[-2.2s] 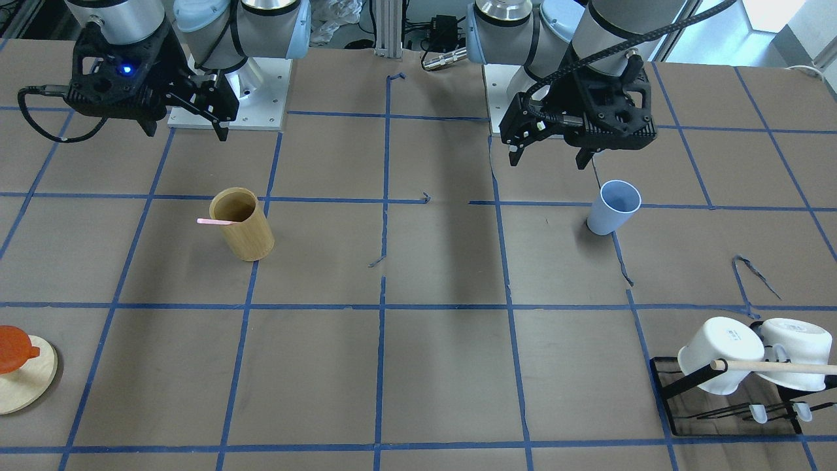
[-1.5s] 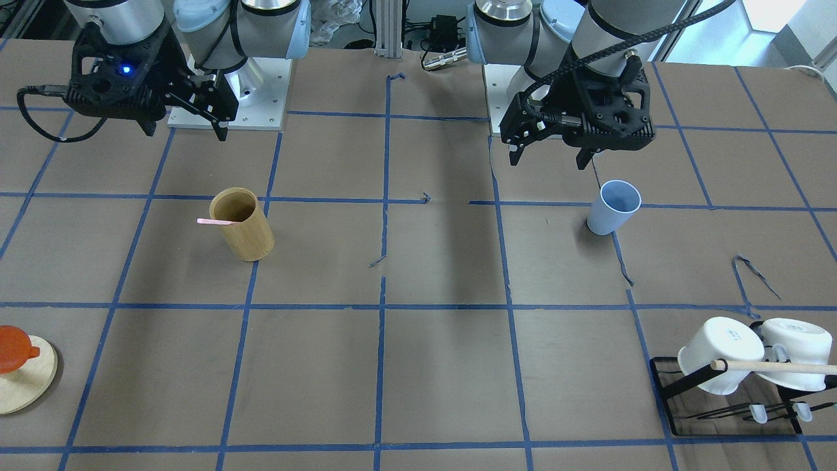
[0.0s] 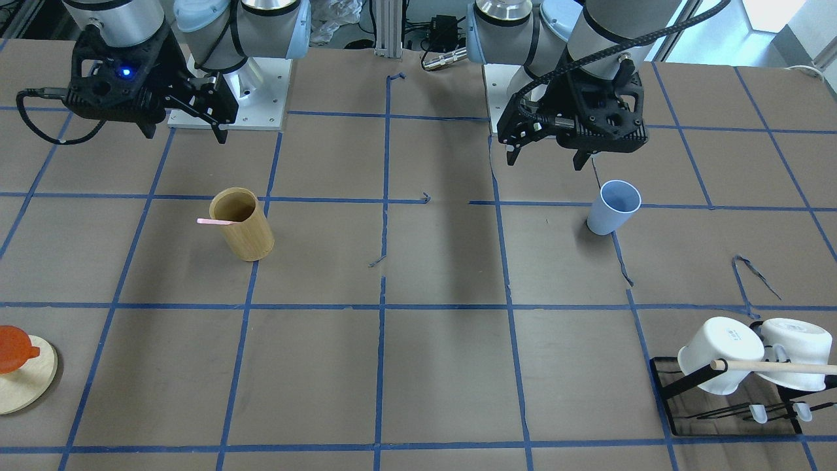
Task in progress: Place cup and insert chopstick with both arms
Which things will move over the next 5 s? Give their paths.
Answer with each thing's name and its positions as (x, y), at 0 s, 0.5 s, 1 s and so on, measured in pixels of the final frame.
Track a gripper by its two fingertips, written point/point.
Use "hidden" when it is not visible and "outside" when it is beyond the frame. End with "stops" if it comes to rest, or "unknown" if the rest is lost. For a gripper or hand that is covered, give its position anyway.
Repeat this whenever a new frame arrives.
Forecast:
light blue cup: (613, 207) (613, 207) (613, 207) (613, 207) (613, 207) (613, 207) (613, 207) (614, 208) (616, 211) (619, 214) (592, 231)
pink chopstick: (230, 225) (230, 225) (230, 225) (230, 225) (230, 225) (230, 225) (230, 225) (228, 224) (223, 220) (217, 217) (211, 212)
robot's left gripper: (572, 166)/(512, 162) (571, 170)/(512, 165) (574, 178)/(517, 173) (600, 190)/(546, 184) (602, 198)/(553, 190) (611, 203)/(567, 193) (622, 205)/(579, 197) (622, 202)/(582, 195) (613, 200)/(576, 193) (600, 202)/(596, 202) (614, 207)/(611, 207)
robot's right gripper: (222, 140)/(156, 135) (227, 177)/(163, 172) (236, 210)/(177, 206) (239, 229)/(187, 223) (231, 228)/(201, 223) (230, 223)/(204, 218) (231, 218)/(205, 214) (224, 219)/(210, 216) (215, 221)/(209, 220) (207, 219)/(202, 218) (189, 197)/(183, 196)

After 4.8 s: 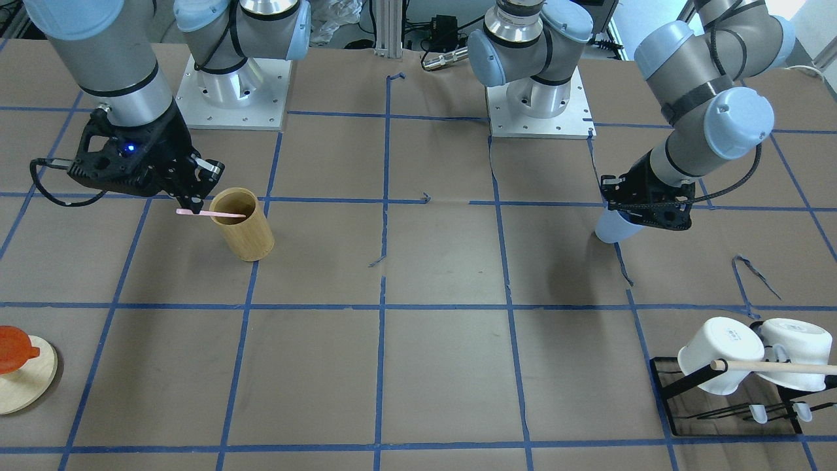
light blue cup: (620, 216) (555, 250) (491, 285) (432, 317) (388, 343) (381, 344) (379, 343) (376, 343) (372, 343) stops
pink chopstick: (214, 215) (207, 209) (200, 204) (195, 200) (194, 201) (195, 201) (196, 201) (197, 210) (198, 218) (199, 226) (253, 252)
robot's left gripper: (611, 206)/(609, 205) (592, 211)/(589, 211) (498, 241)/(495, 241) (415, 301)/(413, 301) (370, 329)/(367, 329) (363, 329)/(360, 329) (367, 328)/(362, 329) (385, 323)/(341, 330) (418, 328)/(361, 335) (499, 290)/(444, 293) (588, 212)/(535, 208)
robot's right gripper: (198, 209)/(193, 208) (179, 186)/(174, 185) (178, 190)/(172, 189) (179, 193)/(173, 192) (179, 194)/(173, 193) (181, 194)/(175, 194) (181, 195)/(176, 194) (180, 195)/(175, 194) (177, 198)/(171, 197) (183, 212)/(177, 211) (254, 239)/(247, 239)

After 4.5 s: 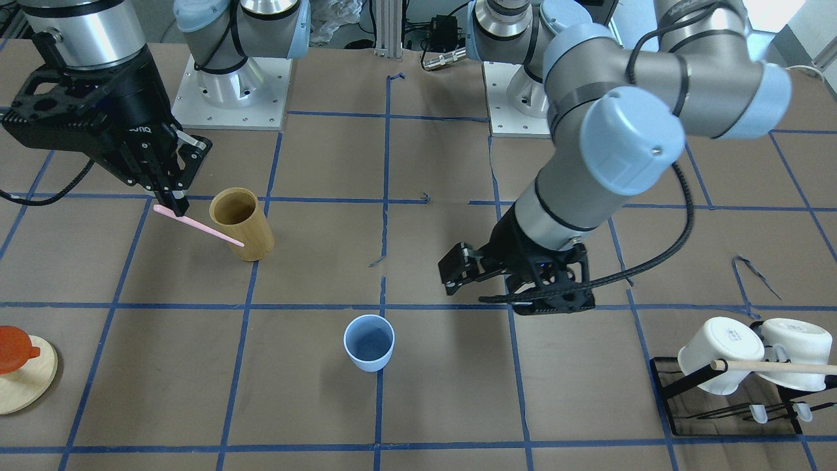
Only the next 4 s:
pink chopstick: (199, 226) (255, 252) (310, 278) (340, 303) (340, 316) (340, 330) stops
robot's left gripper: (502, 288)/(446, 291) (588, 211)/(535, 207) (617, 207)/(564, 203) (632, 200)/(576, 202) (621, 197)/(566, 202) (619, 199)/(564, 204) (620, 202)/(565, 208) (623, 201)/(564, 204) (616, 201)/(556, 203)
robot's right gripper: (184, 212)/(178, 212) (256, 240)/(250, 240) (327, 267)/(321, 267) (341, 290)/(335, 291) (345, 299)/(339, 299) (365, 291)/(312, 294) (336, 243)/(267, 242) (280, 203)/(215, 198) (236, 178)/(171, 171)

